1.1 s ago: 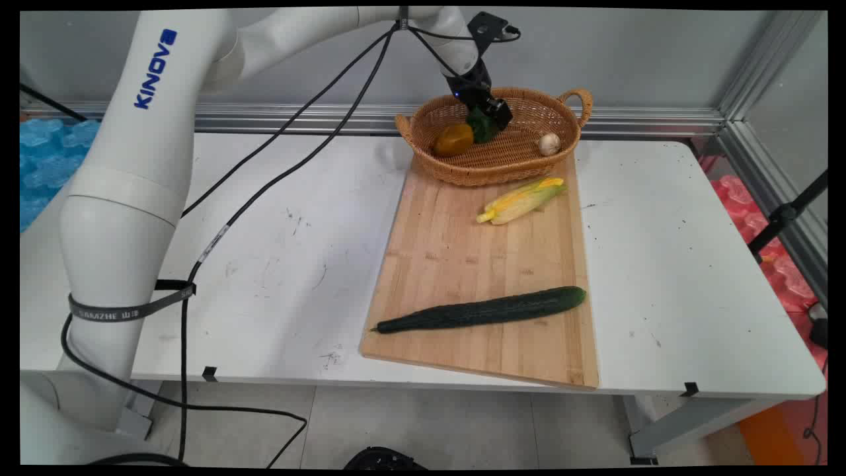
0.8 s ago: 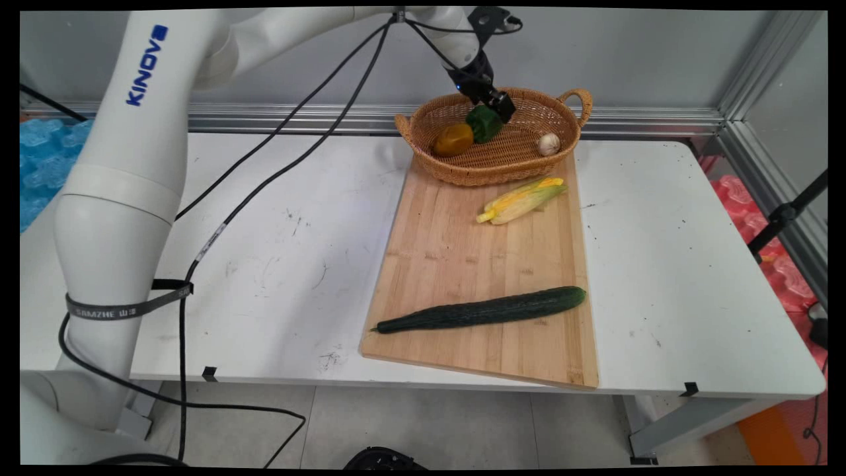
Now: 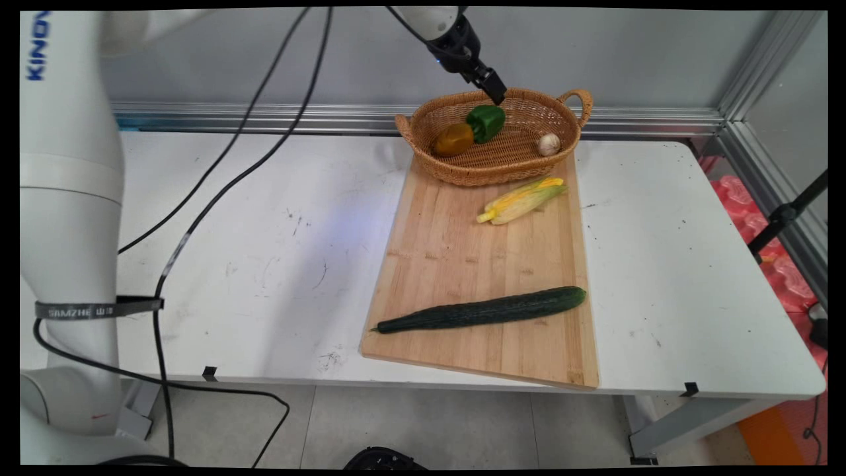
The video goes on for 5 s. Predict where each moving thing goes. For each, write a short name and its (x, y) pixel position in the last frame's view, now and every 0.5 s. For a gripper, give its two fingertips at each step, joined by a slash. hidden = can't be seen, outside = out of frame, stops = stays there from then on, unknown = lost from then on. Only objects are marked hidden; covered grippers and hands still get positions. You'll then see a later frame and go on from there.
long dark green cucumber: (484, 311) (484, 311) (484, 311) (484, 311) (484, 311) (484, 311) (484, 311) (484, 311) (485, 311) (487, 284) (490, 247)
black two-finger gripper: (500, 103)/(504, 93) (475, 113)/(477, 104) (442, 147)/(440, 132) (434, 196)/(435, 167) (427, 245)/(429, 202) (430, 289)/(435, 238) (455, 318)/(461, 275) (464, 322)/(466, 286) (473, 326)/(472, 297) (477, 299)/(474, 274) (478, 260)/(476, 237)

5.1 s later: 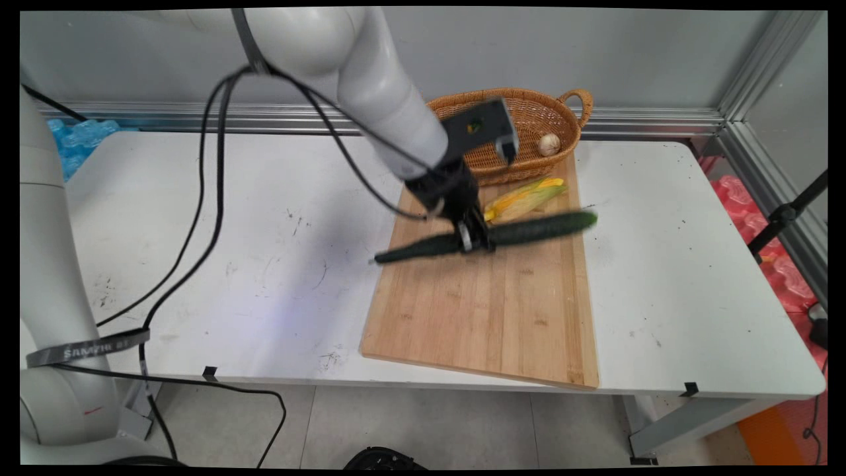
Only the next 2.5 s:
long dark green cucumber: (490, 237) (504, 161) (526, 119) (529, 124) (533, 129) (529, 137)
black two-finger gripper: (478, 250)/(476, 227) (493, 176)/(489, 155) (516, 134)/(510, 114) (519, 137)/(515, 118) (523, 141)/(519, 123) (520, 149)/(516, 130)

